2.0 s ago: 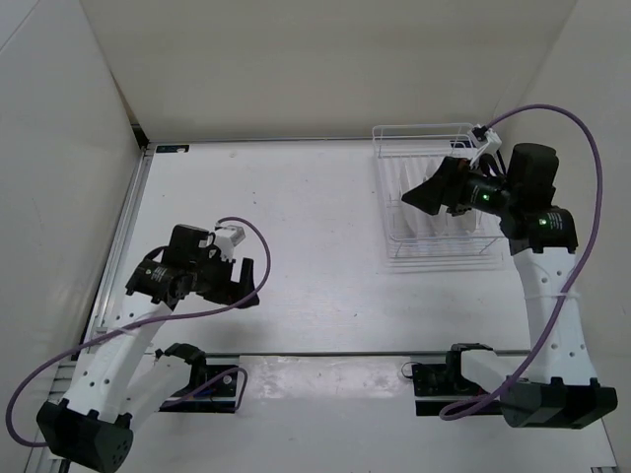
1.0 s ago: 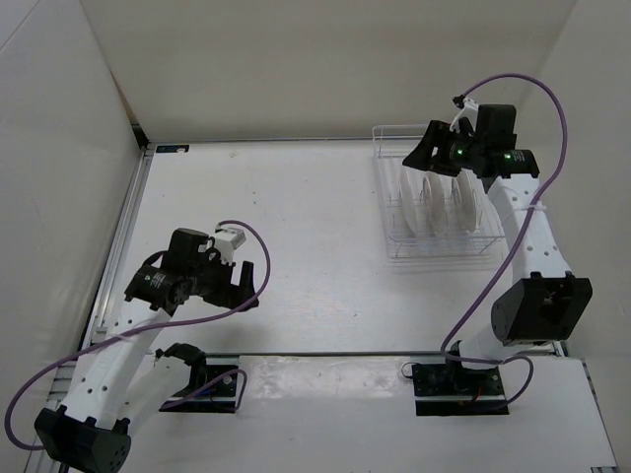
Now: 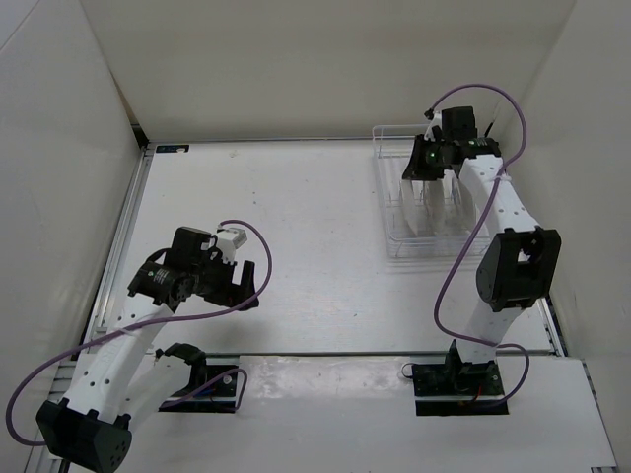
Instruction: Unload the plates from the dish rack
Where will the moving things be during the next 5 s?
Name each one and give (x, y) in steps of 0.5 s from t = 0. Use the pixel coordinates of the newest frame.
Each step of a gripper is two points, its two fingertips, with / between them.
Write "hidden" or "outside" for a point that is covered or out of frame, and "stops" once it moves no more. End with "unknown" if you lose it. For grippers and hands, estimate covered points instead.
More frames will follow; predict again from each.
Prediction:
green and red rimmed plate: (409, 201) (409, 201) (409, 201) (409, 196) (397, 185) (372, 173) (342, 209) (332, 235) (331, 227) stops
robot's right gripper: (404, 176)/(407, 177) (406, 161)/(414, 162) (404, 178)/(407, 179) (407, 178)/(407, 178) (411, 156)/(411, 156) (388, 148)/(388, 148) (326, 214)/(326, 214) (308, 230)/(308, 230) (302, 233)/(308, 228) (297, 237)/(315, 224) (405, 142)/(440, 143)

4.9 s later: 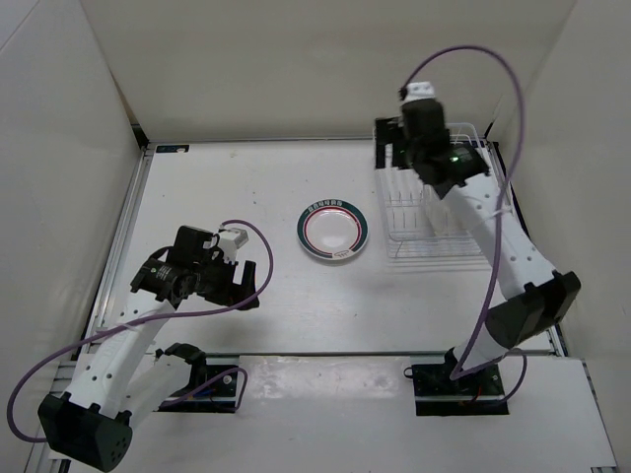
green and red rimmed plate: (434, 196) (434, 196) (434, 196) (433, 198) (436, 173) (420, 180) (385, 262) (368, 293) (367, 298) (366, 299) (356, 292)
robot's right gripper: (381, 154)/(416, 151) (426, 167)/(451, 171) (433, 177)/(442, 180) (433, 176)/(435, 176) (438, 149)/(439, 149) (409, 167)/(409, 167) (350, 270)/(350, 270) (355, 296)/(355, 296) (341, 297)/(342, 297) (333, 308)/(337, 306) (328, 290)/(328, 290)

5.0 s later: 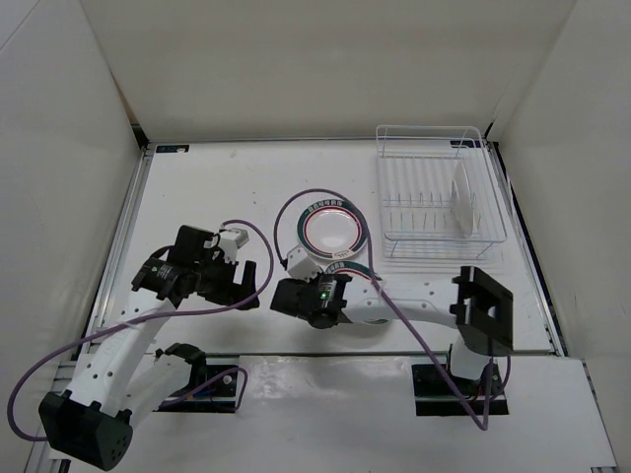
green and red rimmed plate: (356, 293) (344, 258) (329, 236) (338, 238) (335, 233) stops
white plate with thin dark rim: (462, 198) (462, 198) (462, 198) (462, 198) (462, 198) (462, 198) (462, 198) (462, 198) (459, 200) (463, 196) (460, 183)
robot's right gripper: (329, 293)/(329, 293) (324, 263)/(324, 263) (302, 234)/(302, 234) (312, 239)/(312, 239) (303, 246)/(314, 232) (319, 225)/(342, 210) (420, 145)/(444, 147) (457, 162)/(473, 167) (461, 171)/(461, 172) (463, 170)/(463, 170) (464, 147)/(464, 147)

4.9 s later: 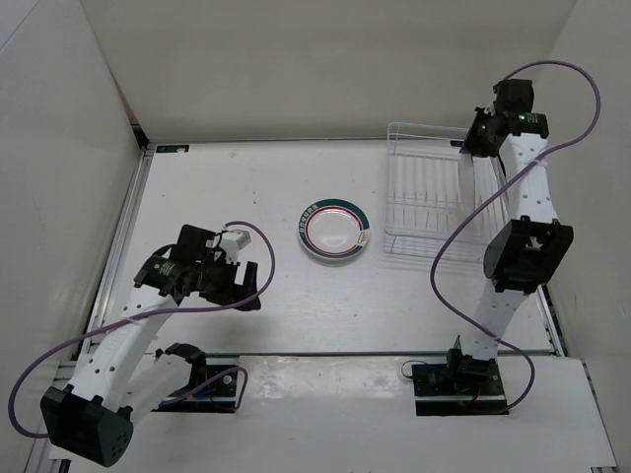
white plate with thin dark rim: (466, 182) (424, 187) (399, 279) (384, 298) (377, 298) (374, 300) stops
robot's right gripper: (464, 151)/(464, 151) (418, 151)/(418, 151) (368, 262)/(368, 262) (351, 287)/(351, 287) (348, 290)/(348, 290) (341, 299)/(344, 297) (335, 309)/(345, 304) (324, 312)/(340, 303) (339, 276)/(367, 263) (396, 265)/(428, 267) (404, 270)/(435, 277)

